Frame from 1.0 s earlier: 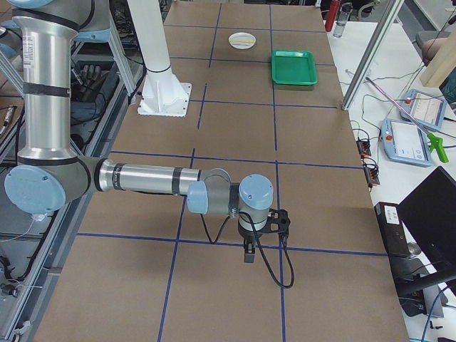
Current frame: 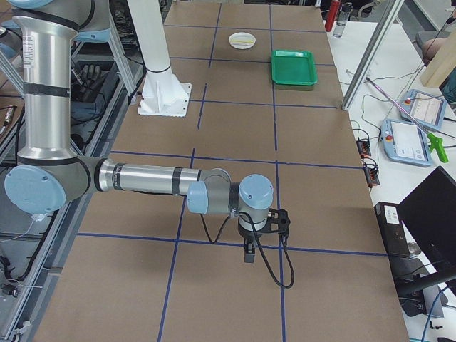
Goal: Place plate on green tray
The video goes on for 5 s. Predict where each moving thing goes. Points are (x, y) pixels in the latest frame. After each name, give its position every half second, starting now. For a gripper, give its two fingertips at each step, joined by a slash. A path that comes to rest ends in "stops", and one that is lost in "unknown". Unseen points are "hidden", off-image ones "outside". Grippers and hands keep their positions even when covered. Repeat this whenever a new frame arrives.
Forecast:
white plate with yellow cutlery: (242, 41) (242, 41) (242, 41) (242, 41) (242, 41) (242, 41) (241, 42) (240, 44) (240, 44) (257, 50) (271, 57)
right gripper: outside outside (252, 9)/(252, 7) (249, 22)/(249, 19) (244, 33)/(244, 30) (241, 38)/(241, 35) (240, 38)/(240, 36) (239, 38)/(239, 36) (239, 38)/(239, 36) (254, 43)/(254, 42) (268, 50)/(268, 48)

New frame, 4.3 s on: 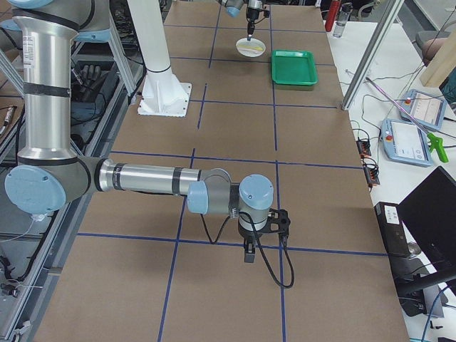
white plate with yellow cutlery: (251, 47) (265, 54) (279, 61) (291, 67) stops
right gripper: (249, 41)/(249, 39) (262, 47)/(262, 46) (276, 54)/(276, 52) (287, 58)/(287, 56) (286, 50)/(285, 47) (283, 40)/(282, 36) (278, 27)/(277, 23) (272, 13)/(272, 11) outside outside outside

